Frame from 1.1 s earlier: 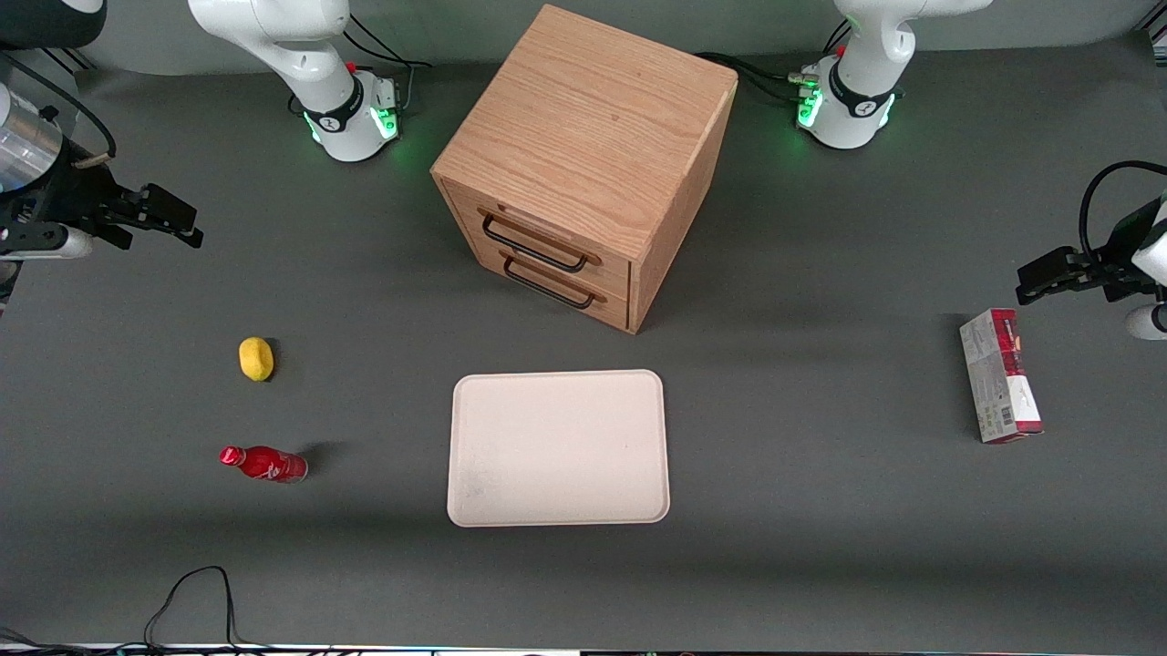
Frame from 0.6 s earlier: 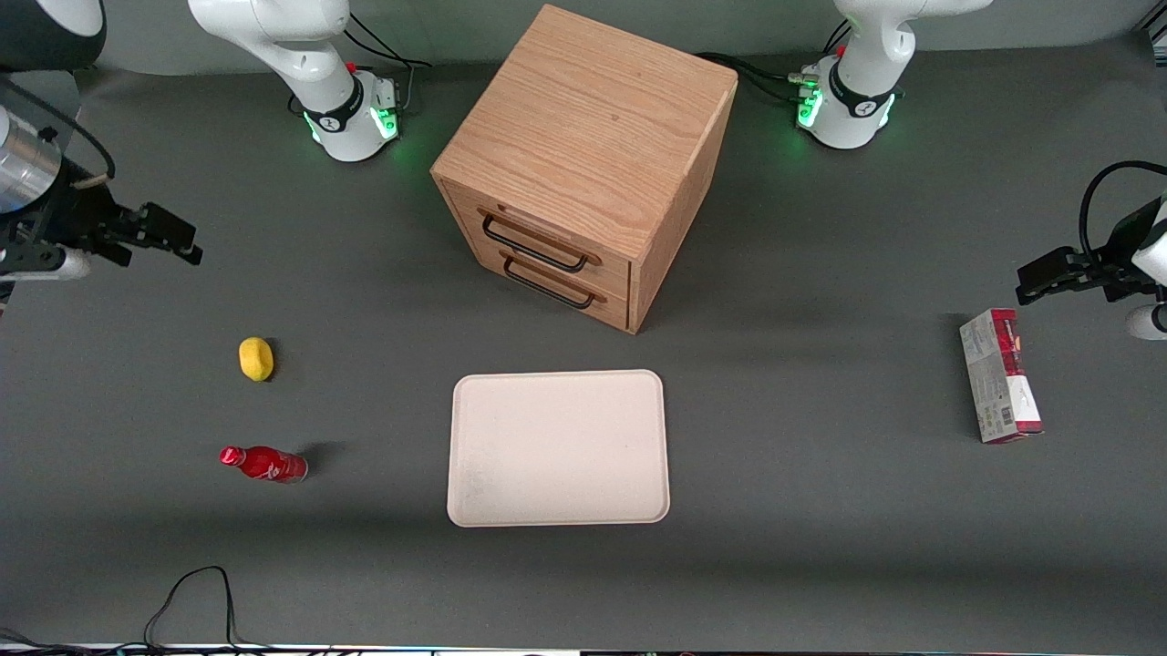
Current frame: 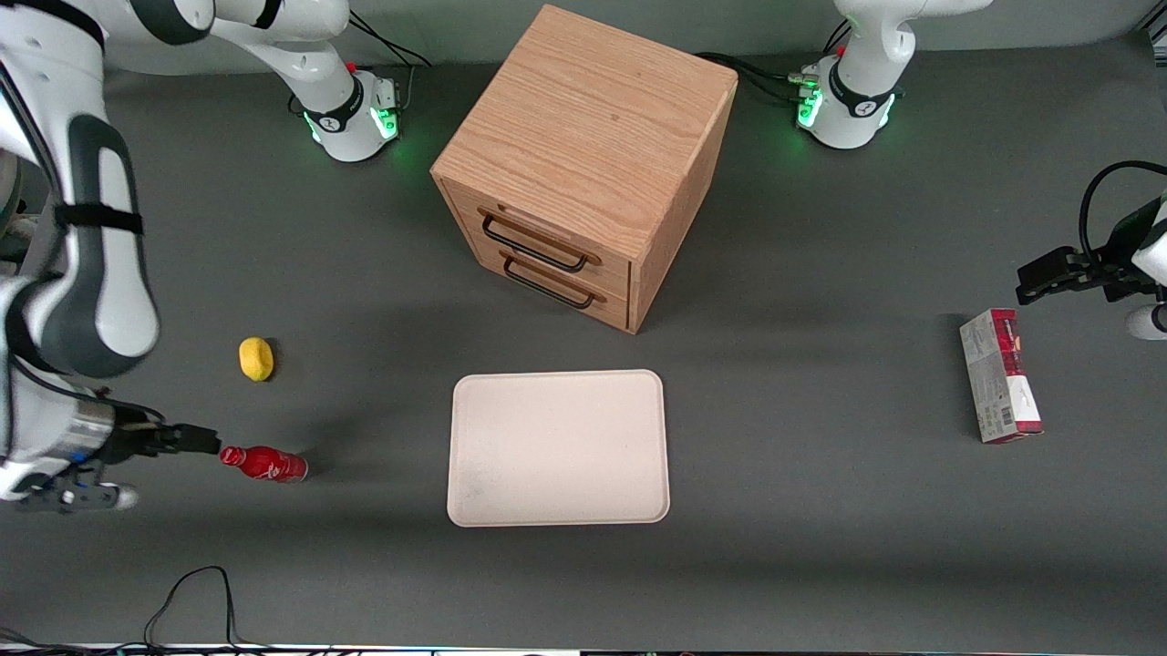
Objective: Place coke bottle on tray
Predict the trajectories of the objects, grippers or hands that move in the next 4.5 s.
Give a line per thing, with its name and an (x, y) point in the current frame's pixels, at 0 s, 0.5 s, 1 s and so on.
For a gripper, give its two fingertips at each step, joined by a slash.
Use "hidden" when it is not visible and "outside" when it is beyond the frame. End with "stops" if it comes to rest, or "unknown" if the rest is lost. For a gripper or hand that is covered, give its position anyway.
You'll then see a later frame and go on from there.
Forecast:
red coke bottle: (268, 463) (268, 463) (268, 463) (258, 451) (251, 440) (354, 452) (452, 479) (476, 488) stops
gripper: (159, 450)/(216, 447) (201, 470)/(256, 465) (221, 461)/(263, 458) (230, 466)/(248, 465) (198, 441)/(219, 437) (331, 444)/(354, 440) (432, 483)/(452, 478) (442, 483)/(469, 477) (393, 472)/(454, 466) (221, 375)/(284, 378)

